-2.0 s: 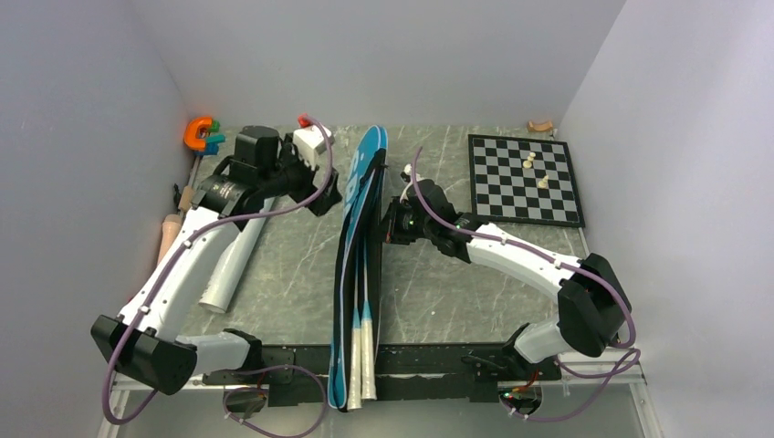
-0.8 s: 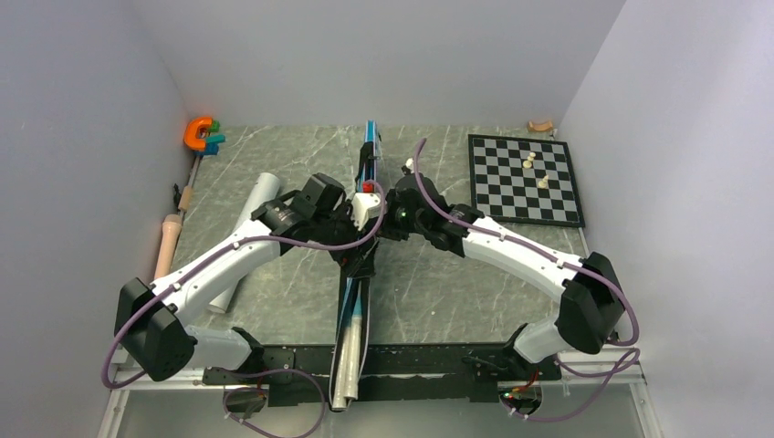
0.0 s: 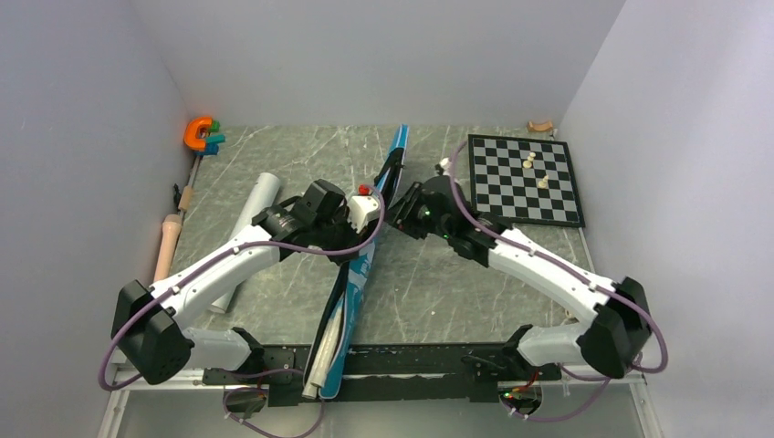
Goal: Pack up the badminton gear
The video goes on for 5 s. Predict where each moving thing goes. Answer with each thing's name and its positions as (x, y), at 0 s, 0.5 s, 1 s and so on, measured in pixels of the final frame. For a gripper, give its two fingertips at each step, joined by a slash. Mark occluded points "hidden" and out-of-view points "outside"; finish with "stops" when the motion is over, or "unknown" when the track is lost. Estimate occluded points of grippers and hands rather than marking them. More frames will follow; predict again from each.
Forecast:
robot's right gripper: (383, 215)/(391, 220) (422, 178)/(433, 188) (402, 163)/(408, 170) (394, 170)/(399, 174) (393, 167)/(395, 170) (393, 168)/(393, 168) (373, 206)/(373, 206) (361, 231)/(361, 231) (399, 170)/(410, 179) (369, 193)/(379, 201) (368, 191)/(376, 199)

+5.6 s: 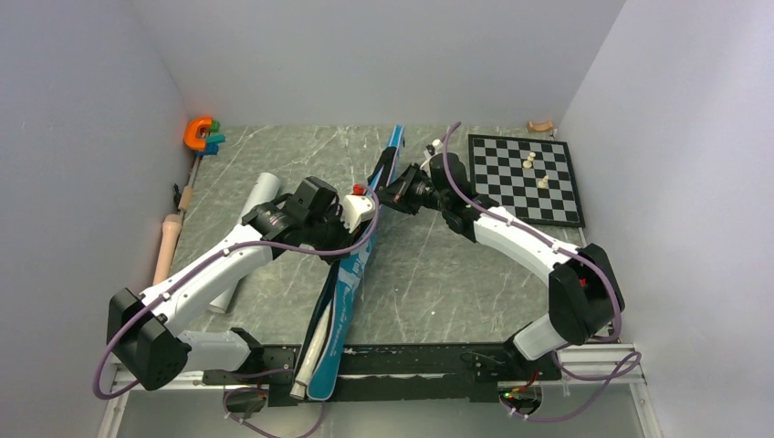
blue racket bag: (353, 259) (350, 265) (350, 280) (352, 290) (352, 291) (353, 290) (354, 285) (348, 280) (349, 252) (351, 236) (353, 237)
white-handled badminton racket: (350, 261) (346, 268) (343, 283) (343, 293) (344, 293) (345, 292) (346, 287) (341, 282) (344, 255) (345, 240) (348, 241)
white-handled badminton racket: (353, 259) (350, 266) (347, 280) (347, 290) (348, 291) (348, 289) (348, 284) (344, 280) (346, 253) (347, 237) (350, 239)
robot's left gripper: (349, 255)/(349, 255) (344, 263)/(344, 263) (340, 258)/(348, 270) (338, 178)/(358, 195) (362, 202)/(376, 212) (374, 206)/(374, 206) (373, 196)/(373, 196) (362, 189)/(362, 189) (351, 151)/(351, 151) stops
robot's right gripper: (374, 197)/(374, 197) (365, 204)/(365, 204) (362, 218)/(362, 218) (356, 234)/(356, 234) (356, 234)/(356, 234) (357, 230)/(357, 230) (356, 223)/(356, 223) (353, 220)/(353, 220) (359, 252)/(387, 256) (321, 240)/(359, 234) (335, 239)/(350, 236)

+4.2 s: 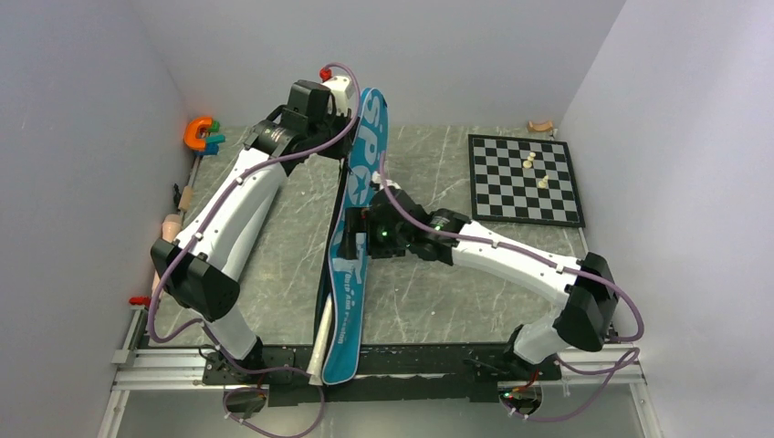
blue racket bag: (351, 236) (351, 236) (358, 240) (370, 247) (381, 253) (377, 256) (372, 259) stops
white-handled badminton racket: (345, 240) (345, 240) (354, 244) (369, 250) (384, 256) (381, 258) (376, 261) stops
white-handled badminton racket: (347, 237) (347, 237) (355, 241) (367, 248) (380, 255) (377, 256) stops
robot's left gripper: (351, 147)/(351, 147) (348, 148)/(348, 148) (344, 148)/(344, 148) (331, 169)/(336, 170) (284, 162)/(303, 173) (308, 180)/(310, 205) (317, 189)/(310, 213) (320, 197)/(314, 212) (322, 193)/(310, 221) (331, 196)/(321, 224) (319, 201)/(316, 210)
robot's right gripper: (339, 252)/(373, 250) (315, 239)/(352, 231) (357, 238)/(357, 238) (387, 240)/(387, 239) (387, 248)/(388, 247) (382, 253)/(382, 252) (378, 259)/(379, 258) stops

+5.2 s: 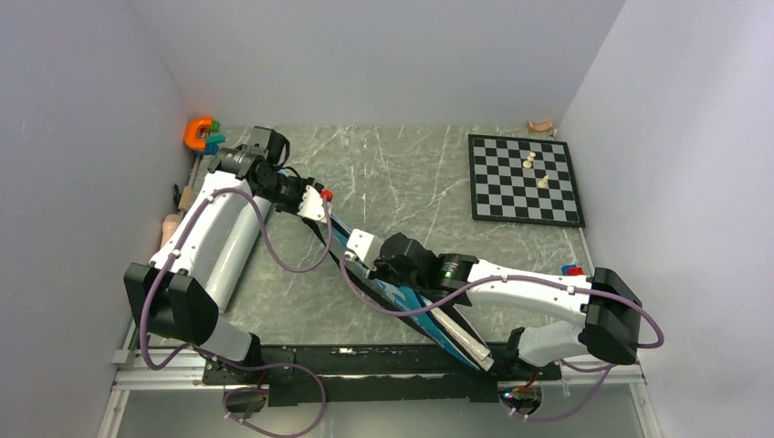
blue racket bag: (371, 263) (372, 254) (372, 224) (384, 224) (389, 227) (389, 230) (387, 232) stops
white-handled badminton racket: (376, 264) (377, 254) (378, 220) (388, 221) (393, 225) (393, 227) (391, 230) stops
white-handled badminton racket: (374, 259) (374, 249) (374, 217) (384, 218) (389, 221) (389, 224) (387, 226) stops
white shuttlecock tube: (241, 243) (239, 243) (231, 242) (224, 240) (234, 241) (236, 241) (228, 240) stops
robot's left gripper: (319, 201)/(316, 210) (317, 198)/(315, 208) (313, 204)/(315, 212) (324, 213)/(326, 220) (325, 223)/(327, 230) (328, 227)/(330, 234) (329, 231)/(331, 239) (328, 233)/(330, 240) stops
robot's right gripper: (379, 261)/(380, 260) (383, 253)/(385, 250) (389, 220)/(408, 205) (365, 225)/(385, 214) (369, 222)/(381, 221) (356, 222)/(365, 224) (354, 220)/(361, 223) (359, 225)/(367, 229) (361, 231)/(371, 235) (353, 226)/(361, 231) (354, 229)/(361, 233)

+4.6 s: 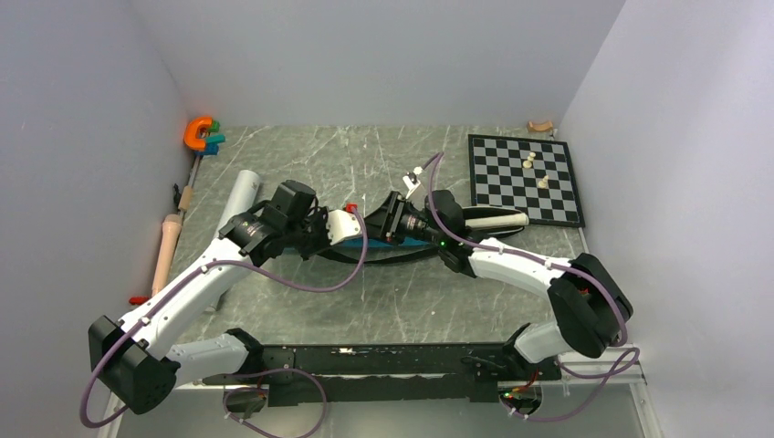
robot's left gripper: (330, 238)/(331, 245) (330, 238)/(332, 245) (330, 238)/(332, 245) (330, 237)/(332, 244) (330, 238)/(332, 245) (330, 238)/(332, 245) (330, 238)/(332, 245) (329, 237)/(331, 244) (328, 236)/(329, 243) (332, 205)/(342, 243) (398, 210)/(400, 247)
robot's right gripper: (352, 226)/(359, 231) (361, 226)/(370, 230) (363, 239)/(371, 245) (352, 230)/(357, 239) (350, 234)/(352, 237) (351, 236)/(351, 236) (376, 232)/(376, 232) (420, 229)/(420, 229) (444, 231)/(444, 231) (440, 234)/(440, 234) (429, 237)/(429, 237)

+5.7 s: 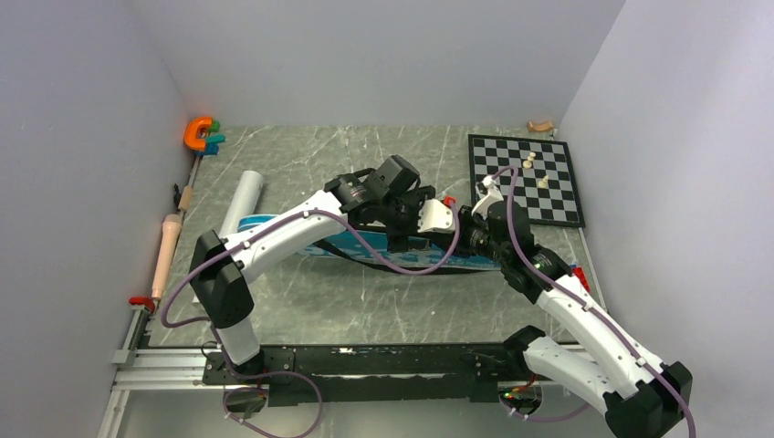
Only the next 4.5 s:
blue racket bag: (370, 243) (373, 244) (366, 233) (360, 220) (337, 224) (323, 237) (322, 240) stops
white-handled badminton racket: hidden hidden (365, 219) (366, 213) (343, 217) (328, 230) (327, 234) stops
white-handled badminton racket: hidden hidden (360, 217) (360, 210) (337, 213) (323, 227) (322, 231) stops
robot's left gripper: (419, 218)/(417, 250) (420, 244)/(420, 244) (411, 232)/(411, 232) (375, 201)/(375, 201) (357, 212)/(357, 212) (337, 217)/(337, 217) (337, 222)/(337, 222) stops
robot's right gripper: (431, 236)/(431, 236) (433, 240)/(433, 240) (442, 221)/(457, 223) (505, 174)/(510, 175) (537, 156)/(537, 156) (520, 146)/(520, 146) (502, 163)/(502, 163) (478, 168)/(478, 168) (456, 181)/(456, 181) (483, 172)/(486, 173)

